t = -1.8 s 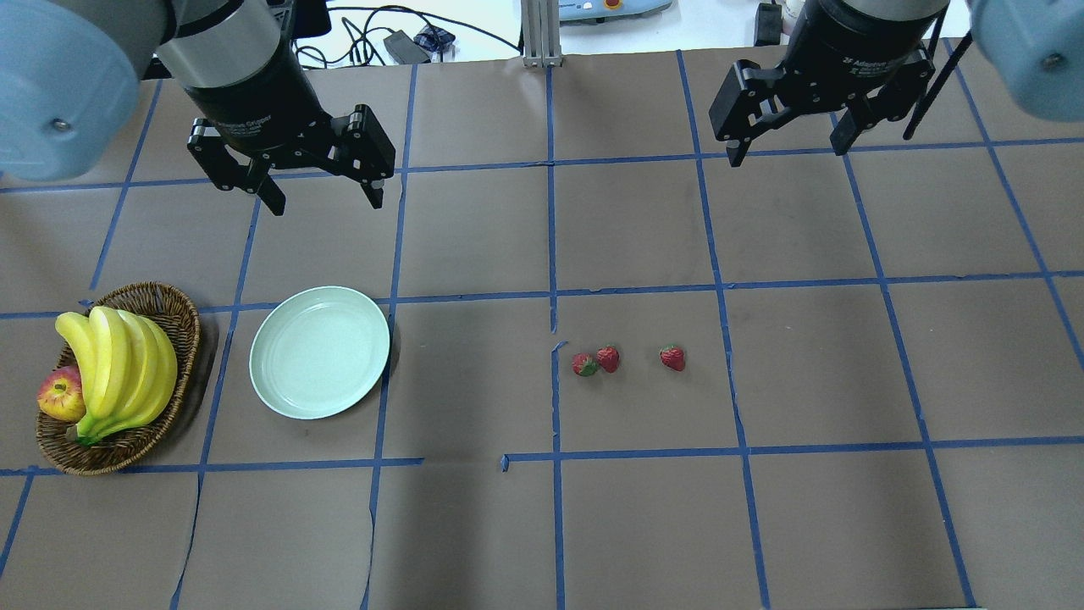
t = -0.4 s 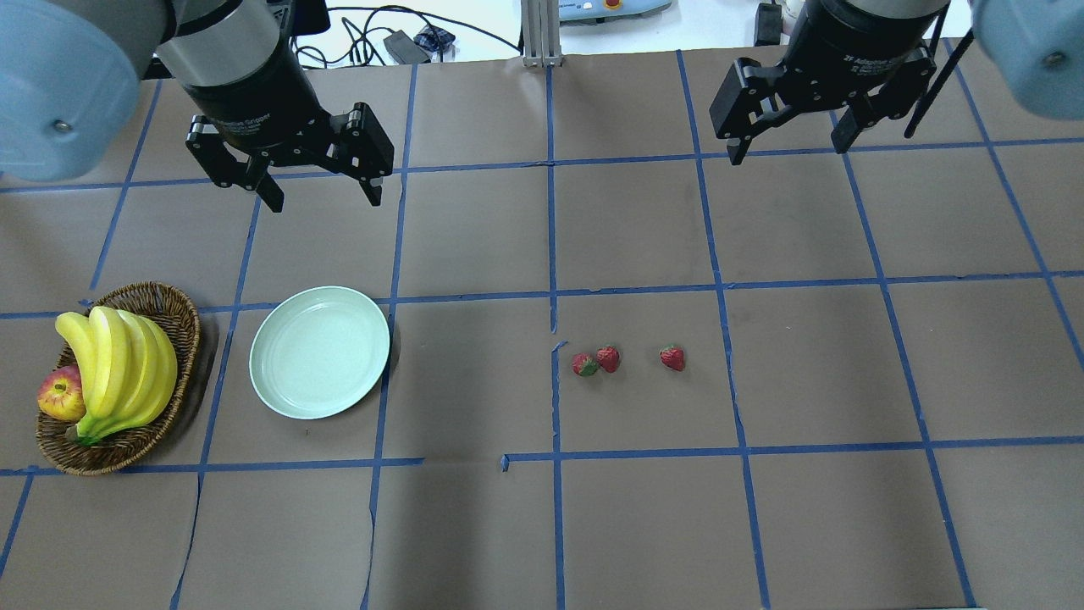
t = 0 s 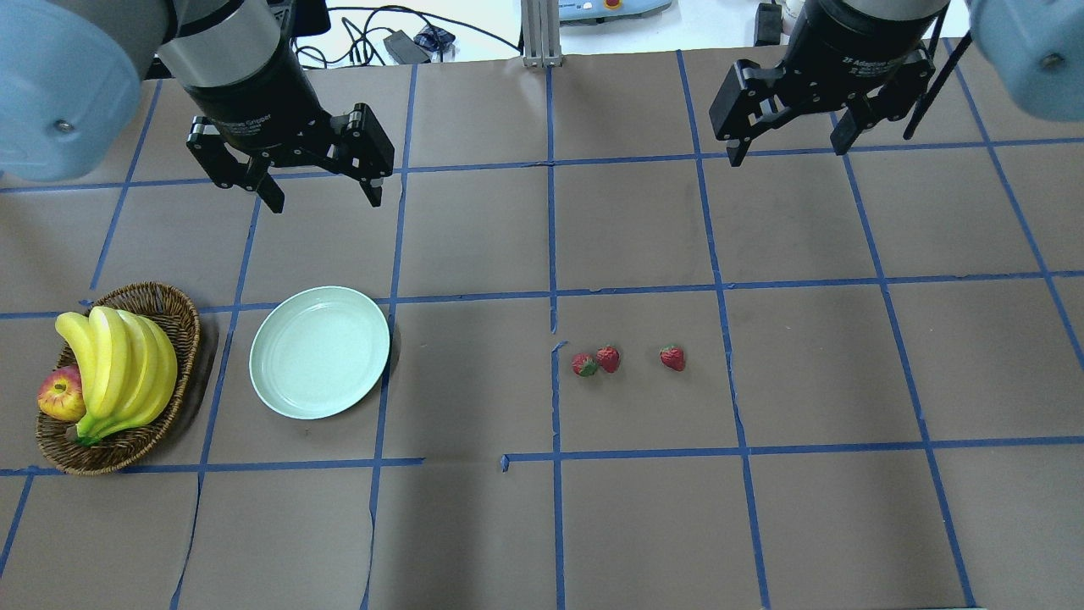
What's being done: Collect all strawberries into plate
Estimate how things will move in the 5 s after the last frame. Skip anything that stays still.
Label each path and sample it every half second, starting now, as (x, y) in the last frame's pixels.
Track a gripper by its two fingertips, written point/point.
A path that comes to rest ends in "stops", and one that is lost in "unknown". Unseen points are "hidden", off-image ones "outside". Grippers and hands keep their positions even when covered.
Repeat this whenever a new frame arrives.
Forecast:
red strawberry: (672, 358) (672, 358) (672, 358) (672, 358) (672, 358) (672, 358) (672, 348) (638, 327) (550, 346) (523, 355) (521, 351)
robot's left gripper: (285, 206)/(375, 199) (288, 209)/(377, 202) (289, 213)/(378, 205) (291, 226)/(380, 218) stops
robot's right gripper: (735, 158)/(831, 148) (722, 195)/(810, 186) (690, 273)/(762, 265) (654, 354)/(715, 343) (652, 360)/(709, 347) (660, 361)/(697, 353) (666, 361)/(688, 356) (634, 320)/(655, 318) (528, 347)/(550, 346) (513, 362)/(536, 360) (540, 333)/(604, 325)

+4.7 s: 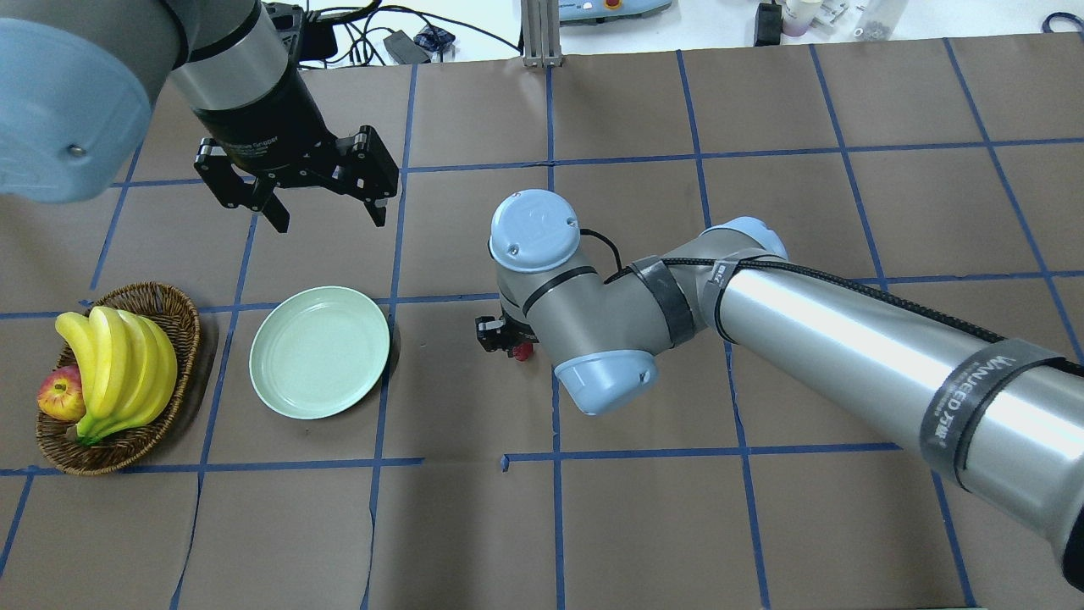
red strawberry: hidden hidden hidden (608, 358) (608, 358) (601, 350) (576, 322) (552, 297) hidden hidden (495, 373)
robot's right gripper: (515, 350)/(557, 345) (565, 325)/(629, 318) (577, 342)/(639, 338) (573, 338)/(633, 350) (588, 344)/(640, 375) (600, 356)/(631, 377) (602, 337)/(618, 348) (533, 304)/(552, 311) (481, 366)/(502, 370) (470, 356)/(521, 366) (534, 348)/(598, 351)

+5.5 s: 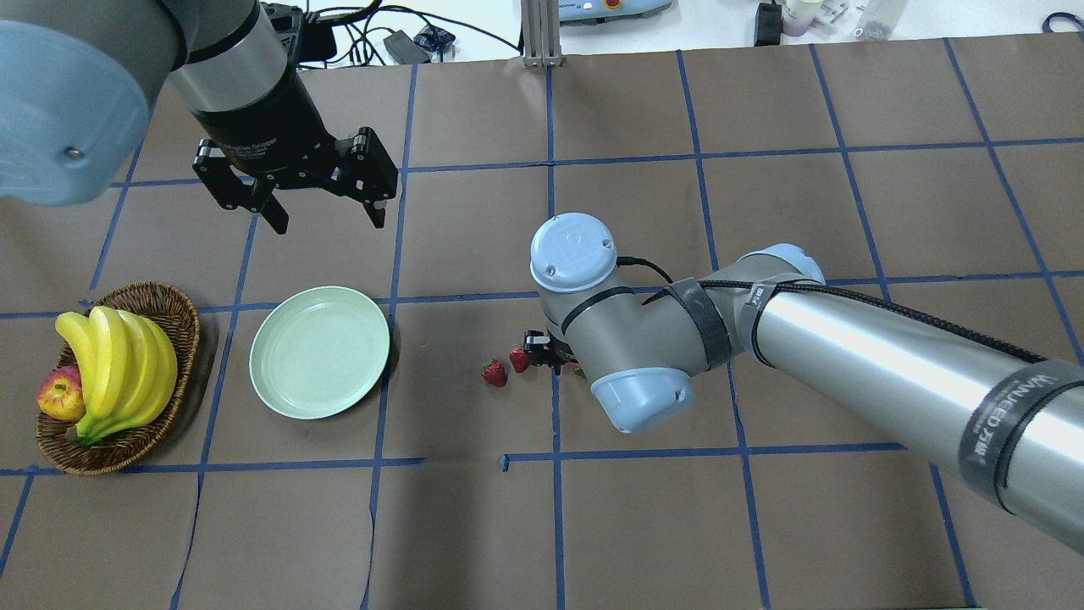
strawberry with green leafy top: (584, 364) (584, 364) hidden hidden (468, 347) stops
robot's left gripper: (289, 227)/(378, 220) (289, 227)/(378, 220) (289, 226)/(378, 220) (289, 226)/(378, 219) (289, 226)/(378, 219) (289, 227)/(378, 220) (290, 228)/(379, 221) (295, 236)/(382, 229) (311, 251)/(395, 244) (393, 323)/(460, 314) (422, 339)/(480, 331)
robot's right gripper: (559, 368)/(610, 370) (572, 368)/(592, 369) (555, 328)/(576, 329) (488, 326)/(509, 330) (451, 345)/(473, 349) (507, 300)/(573, 305) (677, 240)/(754, 224) (724, 212)/(812, 191) (721, 196)/(816, 181) (707, 191)/(802, 183) (706, 192)/(801, 184)

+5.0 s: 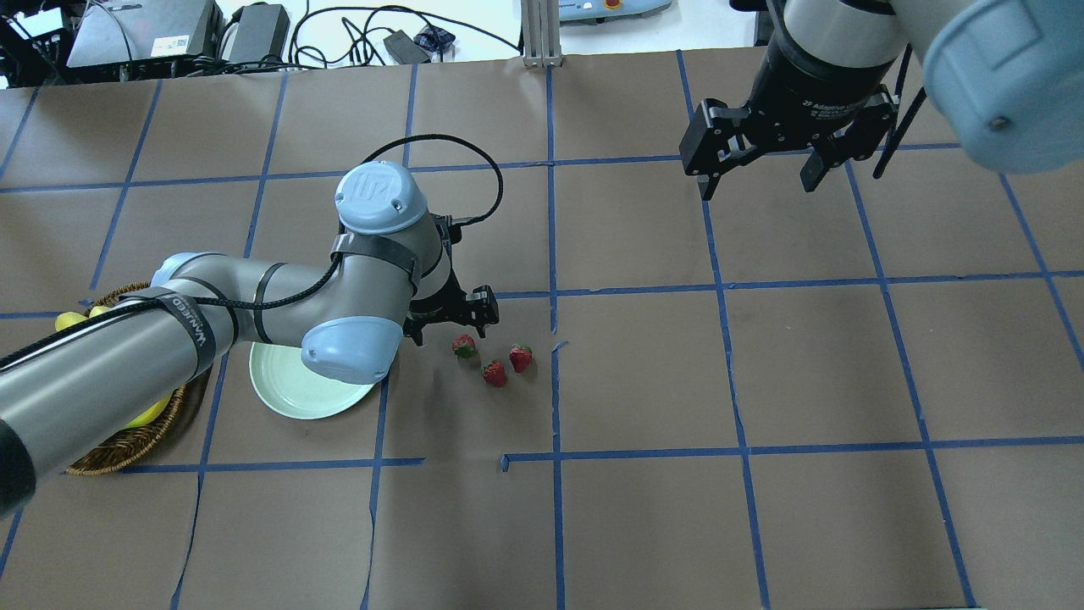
red strawberry: (495, 373) (495, 373) (495, 373) (495, 373) (495, 373) (495, 373) (495, 373) (495, 373) (495, 373) (469, 365) (407, 345)
strawberry with green leafy top: (464, 347) (464, 347) (448, 353) (399, 369) (350, 386) (320, 395) stops
robot's left gripper: (422, 339)/(480, 331) (436, 347)/(483, 339) (451, 342)/(471, 339) (377, 326)/(398, 325) (326, 348)/(356, 348) (349, 349)/(410, 328) (437, 367)/(473, 317) (477, 389)/(495, 333) (484, 396)/(499, 344) (490, 374)/(497, 354) (419, 311)/(432, 293)

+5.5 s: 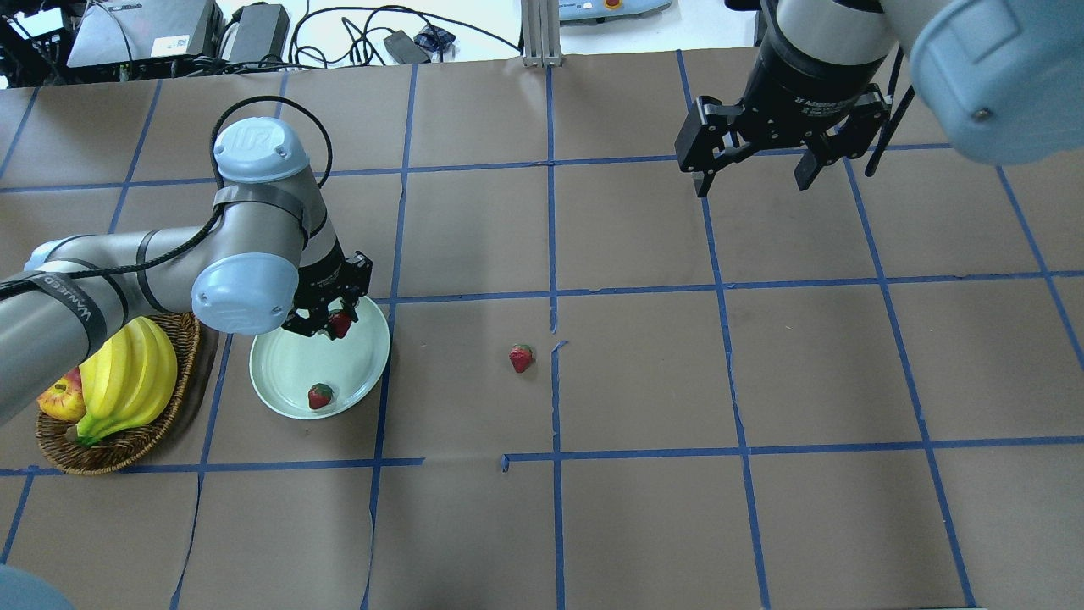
red strawberry: (520, 358) (520, 358) (518, 356) (514, 351) (510, 346) (484, 344) (406, 348) (328, 352) (290, 354) stops
red strawberry: (339, 324) (356, 341) (367, 353) stops
robot's left gripper: (332, 333)/(350, 318) (340, 335)/(385, 293) (451, 340)/(497, 297) (494, 368)/(540, 333) (507, 368)/(531, 351) (468, 339)/(488, 329) (337, 328)/(360, 321) (284, 339)/(333, 324) (296, 252)/(374, 242) (331, 203)/(419, 196) (326, 205)/(415, 203)
robot's right gripper: (702, 189)/(795, 182) (702, 189)/(795, 182) (701, 190)/(794, 183) (702, 190)/(795, 183) (702, 190)/(795, 183) (702, 188)/(795, 181) (703, 187)/(796, 180) (702, 187)/(796, 179) (703, 186)/(796, 179) (715, 169)/(810, 160) (722, 143)/(818, 133)

